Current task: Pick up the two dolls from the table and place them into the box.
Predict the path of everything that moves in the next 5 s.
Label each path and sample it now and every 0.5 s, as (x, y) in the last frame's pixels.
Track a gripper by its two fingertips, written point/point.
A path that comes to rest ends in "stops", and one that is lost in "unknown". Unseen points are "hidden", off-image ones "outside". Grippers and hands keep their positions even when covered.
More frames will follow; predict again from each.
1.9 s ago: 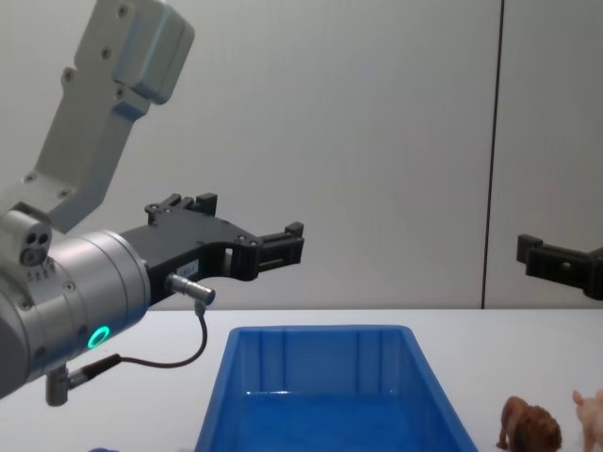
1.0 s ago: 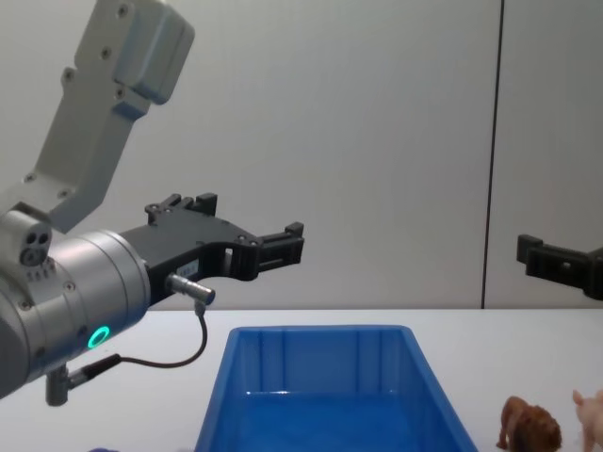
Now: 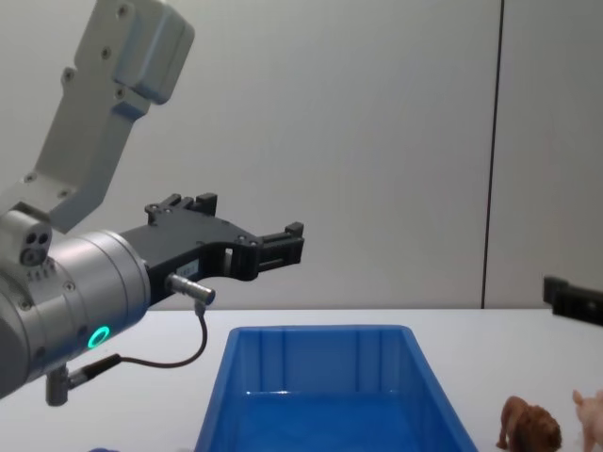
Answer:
pink toy pig: (599, 422) (599, 422) (599, 422) (599, 422) (596, 409) (591, 387) (563, 354) (471, 320) (369, 358) (299, 444) (300, 444)
right gripper: (551, 287)/(601, 271) (584, 357)/(601, 338) (600, 408)/(601, 387) (593, 431)/(601, 409) (588, 427)/(601, 408) (584, 406)/(601, 391) (555, 374)/(585, 363) (459, 339)/(493, 328) (369, 322)/(417, 307) (330, 326)/(401, 304) (389, 326)/(467, 302)

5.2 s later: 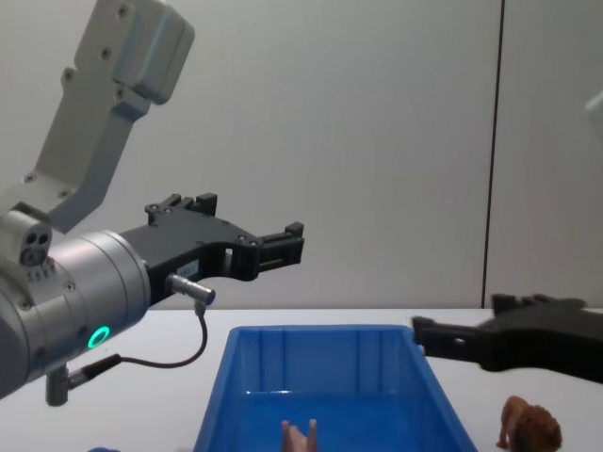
pink toy pig: (300, 444) (300, 444) (300, 444) (300, 444) (300, 444) (300, 444) (300, 444) (300, 444) (292, 444) (286, 444) (286, 444)
brown toy lion: (529, 429) (529, 429) (529, 429) (529, 429) (528, 421) (508, 376) (440, 302) (377, 443) (370, 447) (365, 450) (365, 450)
left gripper: (209, 202)/(297, 231) (209, 202)/(297, 231) (209, 202)/(297, 231) (209, 202)/(297, 231) (209, 202)/(297, 231) (209, 202)/(297, 231) (209, 202)/(297, 231) (209, 202)/(297, 231) (209, 202)/(297, 231) (202, 207)/(290, 236) (167, 235)/(256, 262)
right gripper: (420, 328)/(500, 303) (482, 375)/(566, 348) (500, 414)/(576, 386) (511, 441)/(573, 413) (517, 428)/(556, 407) (499, 378)/(538, 358) (433, 300)/(472, 283) (368, 300)/(428, 281) (408, 300)/(481, 281) (445, 300)/(528, 281) (469, 298)/(555, 281)

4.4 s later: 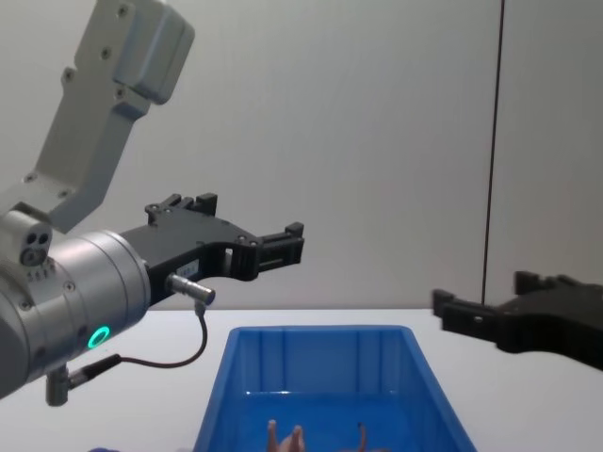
blue toy figure: (104, 450) (104, 450) (104, 450) (104, 450) (104, 450) hidden (104, 450) (110, 441) (139, 360) (221, 282) (310, 354)
left gripper: (209, 202)/(297, 231) (174, 229)/(263, 257) (139, 257)/(229, 283) (100, 297)/(192, 321) (67, 363)/(160, 383) (68, 415)/(148, 434) (81, 450)/(135, 450) (91, 429)/(126, 433) (119, 342)/(150, 347) (200, 263)/(228, 268) (258, 231)/(307, 243)
right gripper: (440, 300)/(523, 282) (464, 299)/(550, 281) (489, 297)/(577, 281) (504, 296)/(593, 281) stops

